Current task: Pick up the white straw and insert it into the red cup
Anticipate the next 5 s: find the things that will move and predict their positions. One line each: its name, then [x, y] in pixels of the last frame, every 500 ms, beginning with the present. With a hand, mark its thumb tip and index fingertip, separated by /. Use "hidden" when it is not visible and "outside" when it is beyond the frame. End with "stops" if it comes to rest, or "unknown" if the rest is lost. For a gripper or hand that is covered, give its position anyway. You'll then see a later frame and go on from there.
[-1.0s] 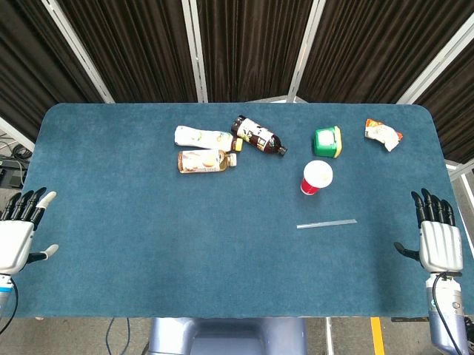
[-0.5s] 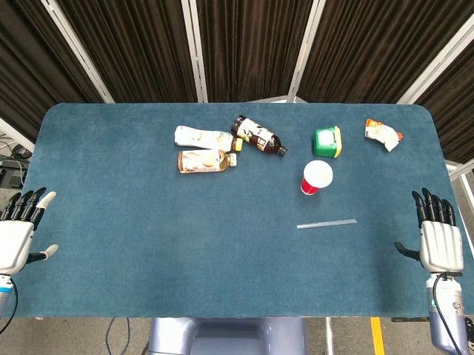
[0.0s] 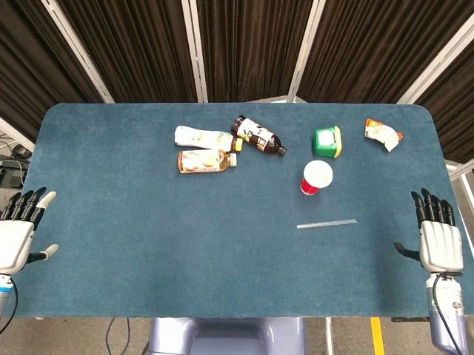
white straw: [327, 224] [327, 224] [327, 224] [327, 224] [327, 224] [327, 224] [327, 224] [327, 224] [326, 224] [320, 223] [325, 194]
right hand: [396, 243]/[413, 192] [391, 239]/[408, 191] [371, 223]/[378, 195] [336, 222]/[338, 203] [325, 227]/[326, 213] [319, 227]/[318, 217] [314, 226]/[313, 220] [313, 226]/[312, 222] [311, 226]/[311, 222] [306, 225]/[305, 221] [320, 196]/[318, 187]

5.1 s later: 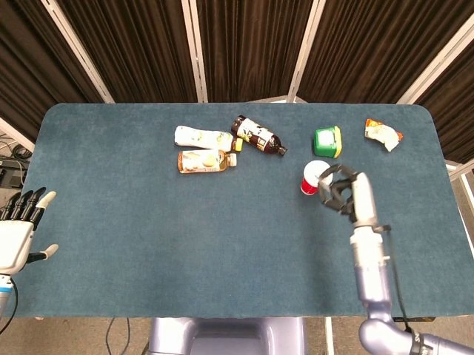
white straw: [327, 188] [351, 138] [344, 149] [344, 153] [348, 155] [346, 156] [344, 158] [336, 166] [324, 177] stops
right hand: [323, 189]/[321, 180] [356, 138]/[361, 132] [346, 147]/[351, 143] [347, 150]/[352, 147] [352, 152]/[357, 148] [350, 152]/[355, 148] [348, 154]/[353, 151] [341, 158]/[347, 156] [336, 164]/[347, 156] [355, 165]/[375, 148] [377, 175]/[416, 138]

